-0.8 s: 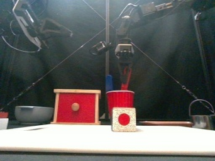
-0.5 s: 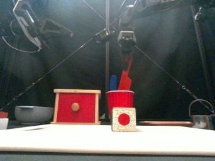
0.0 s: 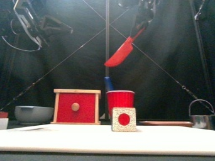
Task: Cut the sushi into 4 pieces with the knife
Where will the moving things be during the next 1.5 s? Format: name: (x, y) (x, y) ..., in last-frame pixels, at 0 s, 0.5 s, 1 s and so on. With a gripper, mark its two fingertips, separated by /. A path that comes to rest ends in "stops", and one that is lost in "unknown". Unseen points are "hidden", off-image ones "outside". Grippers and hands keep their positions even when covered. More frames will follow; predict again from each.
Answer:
red plastic knife: (124, 50) (121, 37) (120, 48) (118, 59)
left gripper: (72, 29)/(72, 32) (70, 27)/(73, 36) (83, 43)/(81, 51) (96, 59)/(88, 65)
right gripper: (131, 38)/(133, 38) (137, 28)/(139, 30) (137, 38)/(138, 40) (136, 48)/(138, 50)

